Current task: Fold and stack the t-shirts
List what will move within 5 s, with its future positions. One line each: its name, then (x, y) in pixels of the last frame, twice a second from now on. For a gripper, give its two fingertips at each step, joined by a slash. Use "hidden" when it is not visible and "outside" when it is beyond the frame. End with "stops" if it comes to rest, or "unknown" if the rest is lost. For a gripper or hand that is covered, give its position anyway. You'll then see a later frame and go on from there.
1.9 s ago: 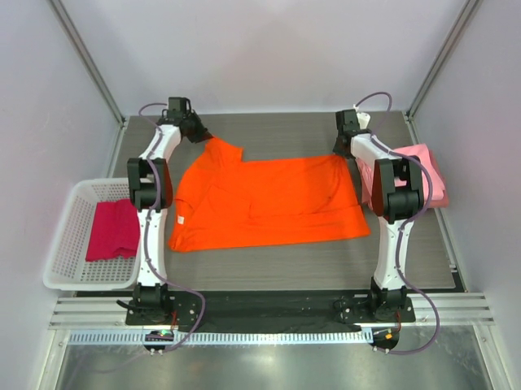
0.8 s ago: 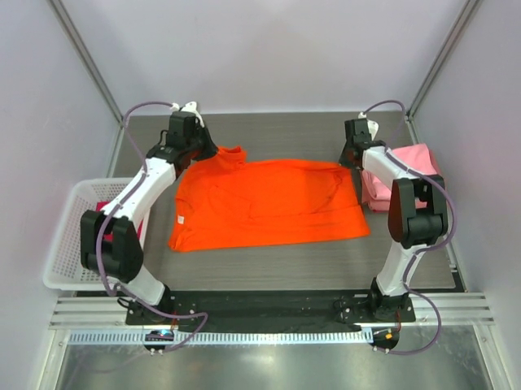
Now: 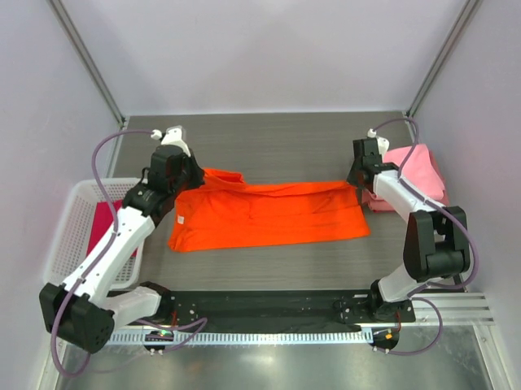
robot's left gripper: (203, 172)/(203, 171) (195, 193)/(195, 193) (190, 224)/(200, 221) (189, 219)/(209, 211) (189, 204)/(206, 191) (185, 204)/(190, 199) (178, 204)/(192, 191) (178, 204)/(178, 203) (172, 204)/(173, 203) (175, 204)/(192, 190) (184, 247)/(202, 229)
robot's right gripper: (356, 182)/(356, 182) (358, 192)/(359, 192) (357, 203)/(368, 210) (346, 192)/(356, 197) (349, 213)/(352, 214) (351, 219)/(352, 219) (351, 201)/(356, 203) (352, 197)/(357, 199) (353, 193)/(357, 195) (337, 186)/(347, 190) (322, 201)/(334, 203)

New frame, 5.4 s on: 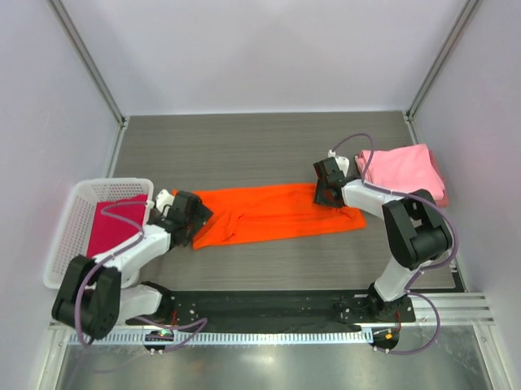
orange t-shirt: (265, 214) (255, 209) (255, 210) (254, 210) (254, 210) (252, 194) (251, 188) (251, 188) (251, 188) (256, 191) (257, 193)
robot's left gripper: (191, 234)/(207, 215) (213, 167)/(226, 154) (228, 144)/(242, 133) (204, 152)/(222, 138) (213, 183)/(225, 173) (232, 155)/(234, 154) (219, 169)/(232, 159) (203, 213)/(218, 204) (197, 242)/(214, 231) (211, 252)/(224, 243) (222, 261)/(231, 256)
robot's right gripper: (319, 202)/(330, 204) (281, 233)/(293, 233) (256, 216)/(276, 216) (276, 169)/(291, 172) (267, 160)/(277, 163) (274, 147)/(274, 147) (284, 138)/(291, 145) (279, 200)/(288, 205) (262, 252)/(270, 255) (282, 260)/(282, 260) (276, 261)/(285, 264)

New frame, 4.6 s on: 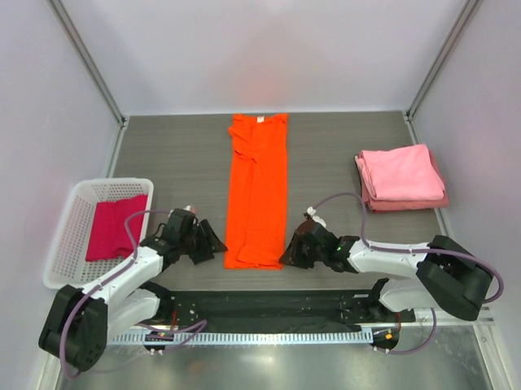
orange t-shirt: (257, 193) (257, 193) (258, 193) (260, 196) (261, 173) (261, 165) (261, 163) (261, 163) (261, 163) (261, 163) (263, 174)
robot's left gripper: (214, 256)/(226, 248) (224, 262)/(232, 257) (228, 263)/(231, 261) (230, 265)/(230, 265) (233, 200)/(233, 199) (236, 165)/(236, 165) (225, 174)/(236, 160) (228, 210)/(238, 200) (232, 207)/(237, 202) (234, 207)/(238, 203) (237, 212)/(238, 212)
robot's right gripper: (281, 260)/(285, 262) (279, 264)/(283, 265) (283, 268)/(284, 268) (288, 266)/(288, 266) (293, 198)/(293, 198) (289, 163)/(289, 163) (283, 159)/(296, 166) (291, 193)/(301, 199) (287, 205)/(290, 207) (289, 205)/(289, 206) (292, 213)/(292, 214)

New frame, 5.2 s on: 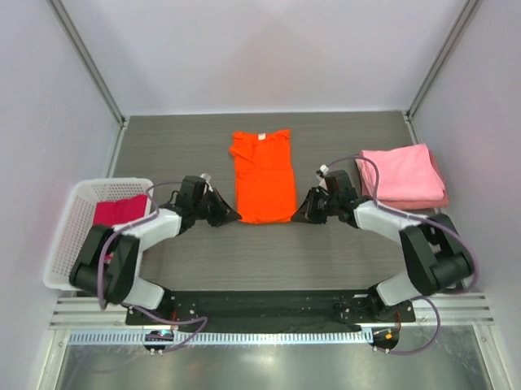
orange t-shirt: (264, 177) (265, 191) (266, 191) (266, 188) (267, 183) (267, 182) (268, 180) (302, 157) (389, 173) (410, 179) (409, 175)
robot's left gripper: (240, 217)/(240, 217) (235, 223)/(235, 222) (232, 194)/(232, 194) (236, 165)/(237, 164) (227, 170)/(240, 157) (233, 173)/(244, 165) (247, 164)/(247, 164) (282, 148)/(282, 148) (375, 163)/(375, 163) (389, 164)/(389, 164) (378, 149)/(379, 149)
robot's right gripper: (293, 218)/(294, 219) (303, 210)/(304, 210) (297, 182)/(297, 182) (290, 159)/(294, 160) (290, 163)/(303, 168) (286, 166)/(294, 169) (289, 163)/(289, 163) (333, 133)/(334, 134) (438, 146)/(439, 146) (454, 159)/(455, 159) (440, 150)/(441, 150)

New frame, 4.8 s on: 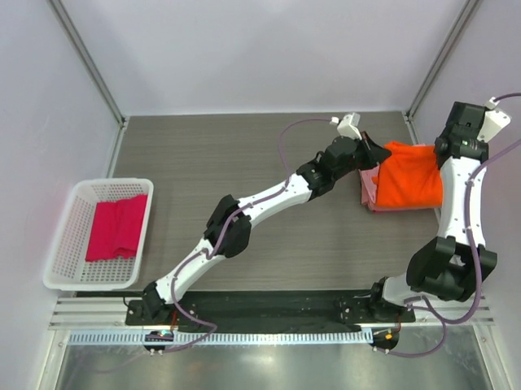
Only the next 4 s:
robot's left gripper: (388, 151)/(388, 151) (350, 145)/(372, 141) (302, 107)/(327, 100) (262, 162)/(288, 159) (247, 170)/(274, 169) (236, 182)/(264, 182) (220, 198)/(248, 197) (204, 221)/(232, 221) (205, 219)/(232, 219)
robot's right gripper: (453, 157)/(453, 158) (422, 137)/(440, 151) (402, 120)/(421, 132) (386, 163)/(386, 163) (378, 172)/(378, 172) (379, 180)/(379, 180) (337, 166)/(338, 166) (310, 214)/(333, 217) (309, 208)/(332, 211)

